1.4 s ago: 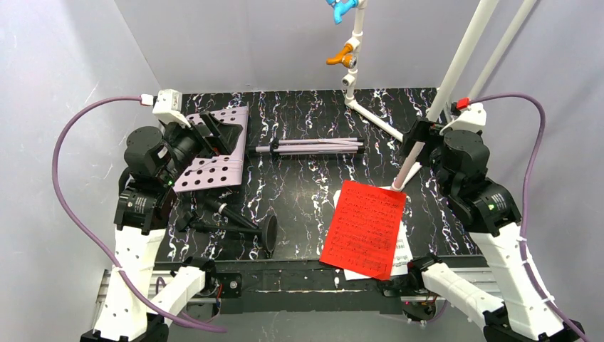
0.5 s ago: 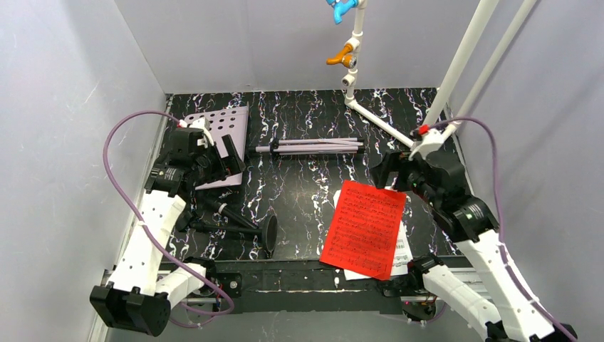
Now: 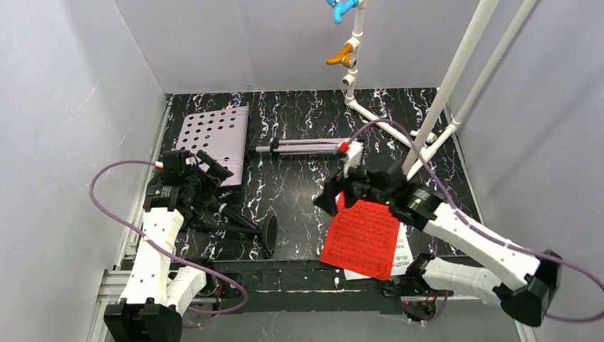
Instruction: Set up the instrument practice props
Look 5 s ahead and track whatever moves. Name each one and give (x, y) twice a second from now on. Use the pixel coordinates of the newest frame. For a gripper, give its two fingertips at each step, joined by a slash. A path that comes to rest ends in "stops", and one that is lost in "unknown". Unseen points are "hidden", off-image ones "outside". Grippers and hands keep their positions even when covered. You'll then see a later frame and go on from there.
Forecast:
lilac perforated music stand: (253, 148) (253, 148) (253, 148) (252, 146) (250, 142) (247, 132) (245, 112) (252, 90) (257, 77) (261, 66) (252, 68)
red sheet music: (363, 230) (363, 230) (363, 230) (363, 230) (363, 230) (363, 230) (363, 232) (360, 236) (357, 237) (350, 237) (350, 237)
robot's left gripper: (215, 195)/(232, 174) (225, 194)/(226, 168) (222, 185)/(223, 165) (220, 179)/(220, 169) (219, 167)/(219, 164) (217, 150)/(217, 150) (220, 128)/(220, 127) (228, 104)/(228, 104) (233, 86)/(233, 86) (237, 77)/(237, 77) (226, 69)/(227, 69)
robot's right gripper: (313, 201)/(333, 184) (289, 207)/(307, 186) (292, 201)/(311, 181) (293, 200)/(314, 180) (296, 198)/(317, 178) (297, 197)/(318, 178) (294, 188)/(318, 171) (303, 158)/(328, 145) (298, 145)/(321, 132) (293, 126)/(308, 117) (273, 107)/(288, 98)

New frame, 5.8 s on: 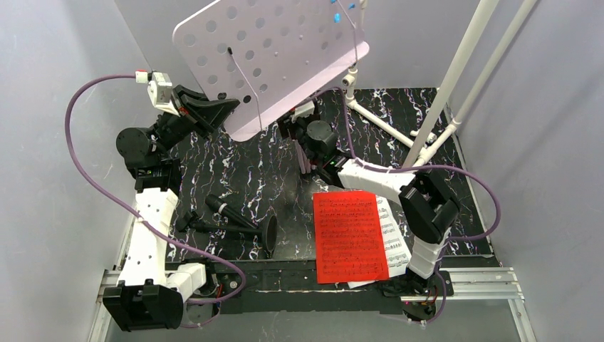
lilac perforated music stand: (276, 76) (294, 80) (305, 81) (304, 80) (305, 78) (306, 78) (298, 80) (296, 81) (303, 78) stops
robot's left gripper: (238, 102)/(238, 103) (249, 107)/(249, 107) (251, 110)/(251, 110) (251, 108)/(251, 108) (251, 105)/(251, 105) (252, 105)/(252, 105) (254, 106)/(256, 119) (251, 112)/(255, 134) (214, 131)/(238, 143) (261, 181)/(277, 195) (288, 148)/(299, 156)
robot's right gripper: (279, 114)/(301, 105) (294, 150)/(318, 133) (309, 154)/(326, 143) (312, 144)/(320, 141) (314, 147)/(319, 145) (309, 148)/(316, 142) stops

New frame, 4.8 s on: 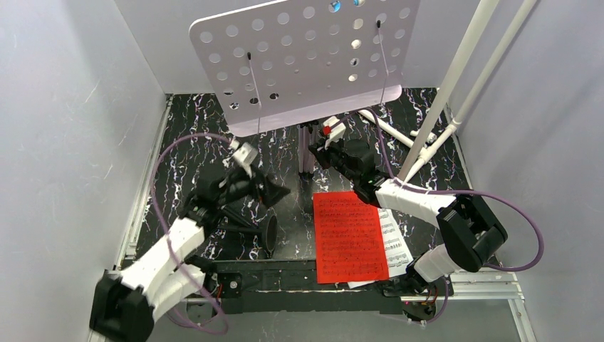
lilac perforated music stand: (304, 76) (303, 74) (301, 70) (294, 65) (288, 80) (297, 95) (289, 77) (284, 74) (274, 73) (261, 72) (262, 74)
robot's left gripper: (275, 175)/(289, 190) (293, 147)/(301, 154) (305, 139)/(310, 144) (300, 138)/(301, 139) (295, 146)/(296, 147) (288, 148)/(289, 150) (279, 147)/(280, 149) (273, 154)/(274, 155) (265, 150)/(266, 151) (266, 150)/(268, 151) (265, 152)/(275, 159)
robot's right gripper: (311, 145)/(313, 144) (310, 146)/(312, 144) (310, 146)/(312, 144) (312, 143)/(314, 142) (314, 150)/(316, 149) (315, 153)/(317, 151) (315, 153)/(317, 151) (313, 155)/(315, 154) (305, 160)/(319, 149) (285, 138)/(297, 127) (284, 137)/(286, 134)

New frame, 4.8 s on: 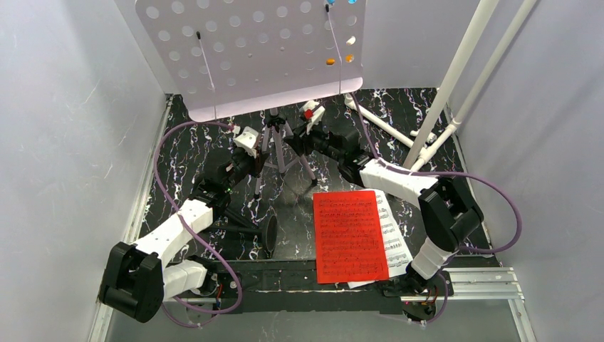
lilac perforated music stand: (262, 74) (262, 74) (259, 76) (259, 79) (263, 80) (265, 80) (269, 73) (291, 62) (303, 58) (287, 62) (282, 62)
robot's left gripper: (266, 150)/(267, 151) (265, 153)/(277, 161) (273, 145)/(276, 146) (267, 145)/(269, 146) (269, 152)/(270, 153) (271, 156)/(272, 157) (273, 158)/(275, 160) (266, 156)/(275, 161) (280, 142)/(292, 148) (301, 147)/(302, 147) (289, 150)/(290, 150)
robot's right gripper: (284, 137)/(293, 129) (284, 137)/(286, 134) (284, 137)/(287, 134) (288, 135)/(290, 132) (295, 143)/(297, 139) (298, 143)/(301, 140) (307, 140)/(310, 137) (316, 136)/(319, 133) (328, 131)/(331, 128) (327, 127)/(329, 124) (316, 130)/(321, 124)

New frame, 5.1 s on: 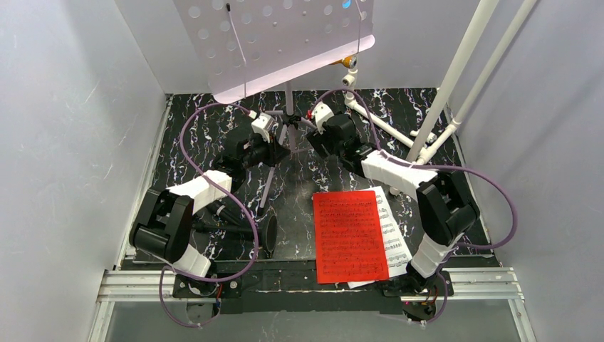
robot's right gripper: (320, 143)/(339, 129) (298, 137)/(320, 133) (287, 129)/(301, 131) (291, 124)/(296, 127) (288, 116)/(299, 121) (292, 115)/(294, 117) (291, 116)/(295, 120) (295, 120)/(295, 121) (296, 124)/(295, 130) (293, 151)/(314, 150) (290, 164)/(300, 141)

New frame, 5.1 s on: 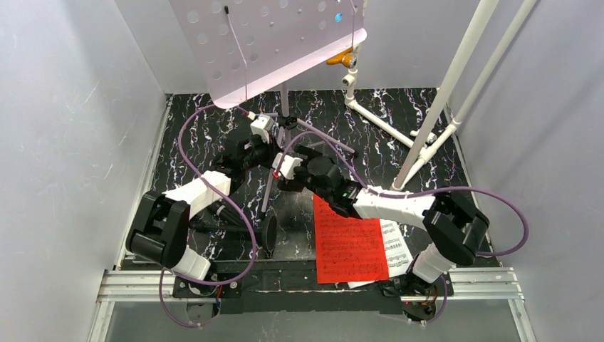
robot's right gripper: (287, 172)/(299, 148) (287, 145)/(293, 124) (286, 125)/(289, 119) (287, 123)/(292, 120) (289, 122)/(290, 124) (290, 118)/(283, 132) (293, 136)/(310, 142) (295, 149)/(305, 129) (290, 134)/(296, 118) (288, 125)/(291, 117) (289, 122)/(291, 120)

